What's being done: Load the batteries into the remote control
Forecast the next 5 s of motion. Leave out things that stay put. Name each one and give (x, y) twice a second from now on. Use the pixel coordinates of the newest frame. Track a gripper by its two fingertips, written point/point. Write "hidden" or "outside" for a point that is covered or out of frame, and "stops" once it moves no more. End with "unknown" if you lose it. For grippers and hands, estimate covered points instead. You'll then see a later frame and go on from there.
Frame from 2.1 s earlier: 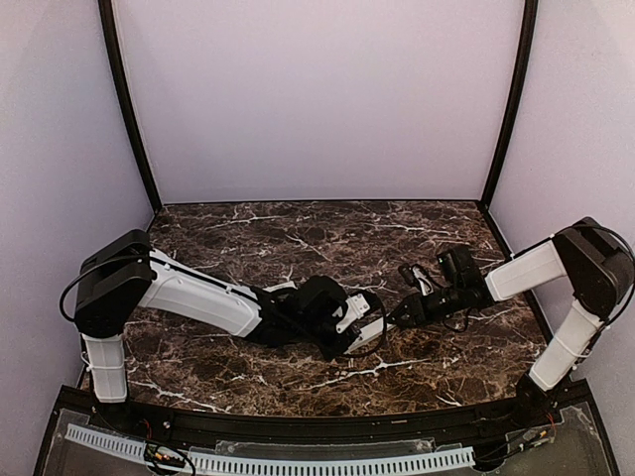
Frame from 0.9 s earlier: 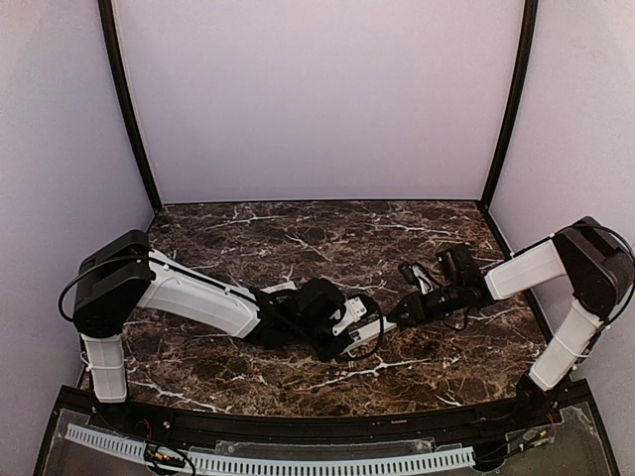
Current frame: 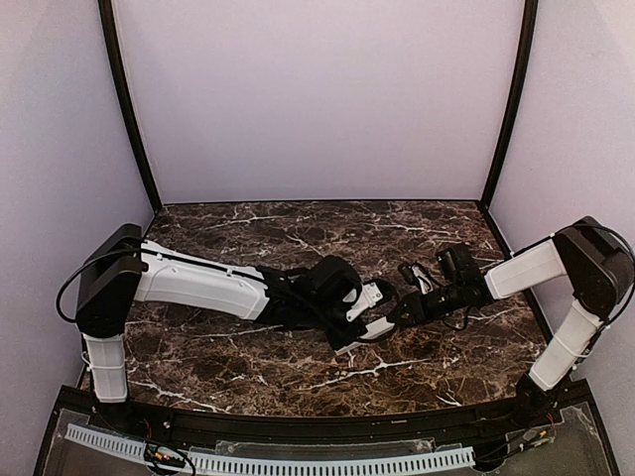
left gripper: (340, 348)/(347, 344) (334, 345)/(340, 340) (330, 346)/(336, 337) (332, 356)/(340, 340) stops
right gripper: (387, 317)/(391, 323) (389, 317)/(393, 323) (385, 316)/(389, 322) (374, 315)/(378, 320) (366, 317)/(370, 322) (358, 321)/(362, 326) (355, 325)/(359, 330) (353, 326)/(357, 331) (353, 326)/(357, 331) (353, 326)/(357, 331) (353, 317)/(357, 322)

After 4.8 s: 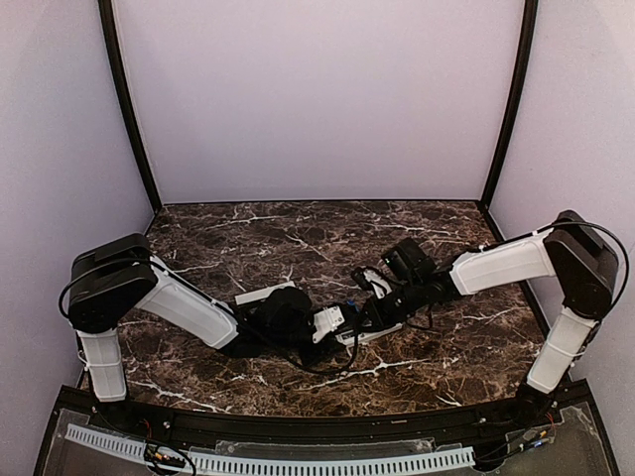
left gripper: (337, 354)/(344, 336) (332, 356)/(340, 338) (344, 329)/(350, 322) (335, 340)/(339, 335) (341, 330)/(343, 325) (342, 336)/(345, 332) (343, 336)/(346, 332) (343, 333)/(347, 328) (344, 331)/(347, 325) (344, 328)/(348, 322) (344, 325)/(349, 318)
right gripper: (352, 325)/(356, 330) (354, 308)/(358, 312) (382, 304)/(385, 309) (388, 311)/(391, 315) (385, 311)/(388, 316) (385, 312)/(388, 317) (388, 316)/(392, 322) (386, 314)/(390, 319) (385, 311)/(388, 317) (383, 309)/(387, 314) (382, 307)/(385, 312)

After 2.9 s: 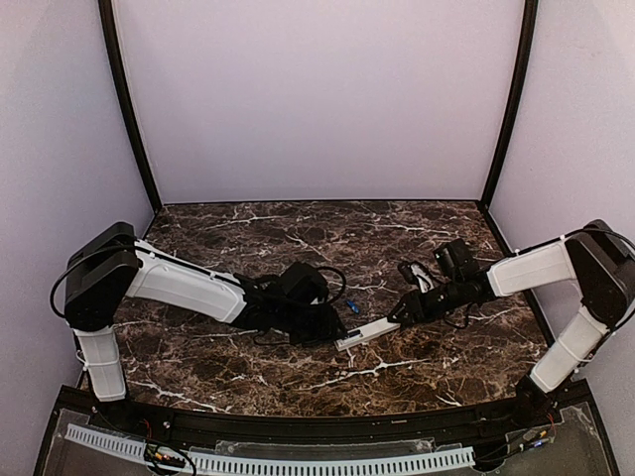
left gripper: (343, 336)/(346, 332) (343, 334)/(347, 329) (344, 331)/(347, 326) (344, 328)/(348, 322) (344, 326)/(348, 319) (344, 323)/(349, 315) (344, 321)/(349, 312) (344, 318)/(350, 309) (344, 315)/(351, 305) stops
right gripper: (388, 316)/(392, 322) (386, 314)/(390, 320) (385, 312)/(389, 317) (383, 309)/(387, 315) (382, 307)/(385, 312) (380, 305)/(384, 310) (379, 302)/(382, 307) (377, 300)/(381, 305) (376, 297)/(379, 302) (374, 295)/(377, 300) (365, 298)/(368, 303)

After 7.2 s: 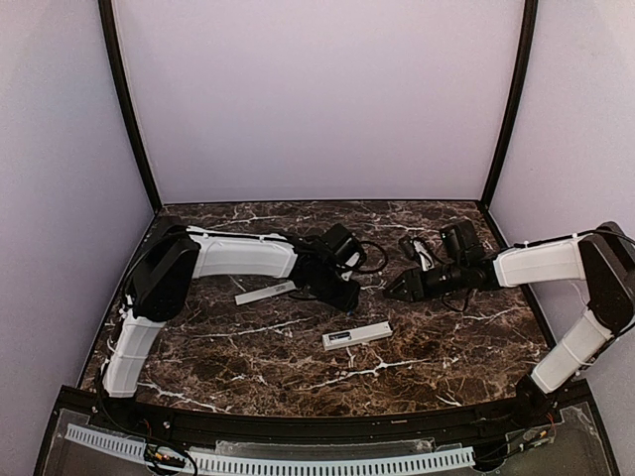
blue battery: (350, 311) hidden hidden hidden hidden hidden hidden hidden hidden (343, 295) (346, 296)
left gripper: (348, 311)/(355, 307) (334, 314)/(341, 310) (310, 323)/(317, 319) (296, 328)/(303, 324) (294, 327)/(301, 323) (296, 324)/(303, 320) (317, 316)/(323, 312) (338, 331)/(344, 327) (335, 327)/(339, 323) (343, 303)/(344, 295) (347, 304)/(348, 295)
right gripper: (384, 291)/(387, 297) (384, 291)/(387, 297) (385, 292)/(388, 297) (385, 294)/(388, 299) (386, 296)/(389, 302) (387, 298)/(390, 304) (388, 298)/(391, 304) (387, 297)/(390, 303) (383, 286)/(385, 292) (373, 280)/(375, 292) (357, 285)/(359, 297)

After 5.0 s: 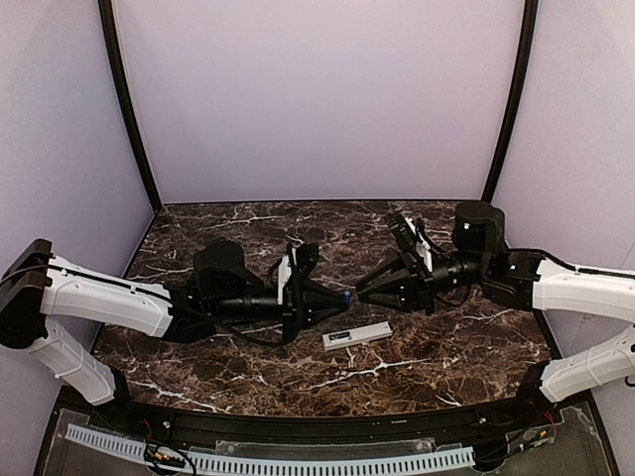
blue battery: (346, 297) (347, 300) (346, 300) (347, 302) (346, 306) (340, 322) (335, 337) hidden hidden hidden hidden
left gripper: (347, 304)/(348, 296) (349, 309)/(349, 299) (348, 310)/(348, 300) (350, 311)/(350, 302) (351, 318)/(349, 301) (301, 287)/(283, 262) (279, 276)/(248, 258) (278, 276)/(246, 259) (279, 279)/(247, 261) (282, 281)/(250, 264) (283, 282)/(251, 265)
right gripper: (356, 286)/(358, 297) (349, 293)/(351, 302) (347, 295)/(349, 302) (346, 295)/(348, 302) (345, 296)/(347, 302) (336, 311)/(339, 316) (328, 332)/(336, 336) (329, 335)/(338, 339) (333, 337)/(341, 341) stops

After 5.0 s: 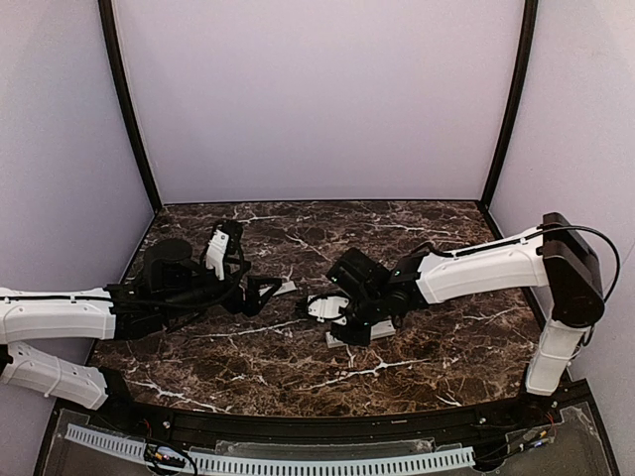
white remote control: (360, 334) (360, 334) (360, 334) (360, 334) (360, 334) (360, 334) (353, 336) (345, 338) stops
blue battery: hidden hidden hidden (343, 336) (343, 336) (343, 336) (336, 335) (328, 333) stops
left gripper: (283, 282)/(251, 265) (284, 283)/(252, 266) (285, 283)/(254, 267) (289, 289)/(261, 273) (297, 308)/(280, 300) (299, 318)/(291, 316) (309, 319)/(306, 316) (319, 318)/(322, 315) (320, 325)/(323, 320) (318, 331)/(323, 326) (316, 332)/(321, 327)
right gripper: (335, 337)/(343, 341) (336, 337)/(344, 342) (336, 333)/(345, 339) (342, 317)/(352, 323) (378, 299)/(385, 305) (384, 319)/(390, 324) (381, 329)/(386, 334) (378, 337)/(381, 342) stops

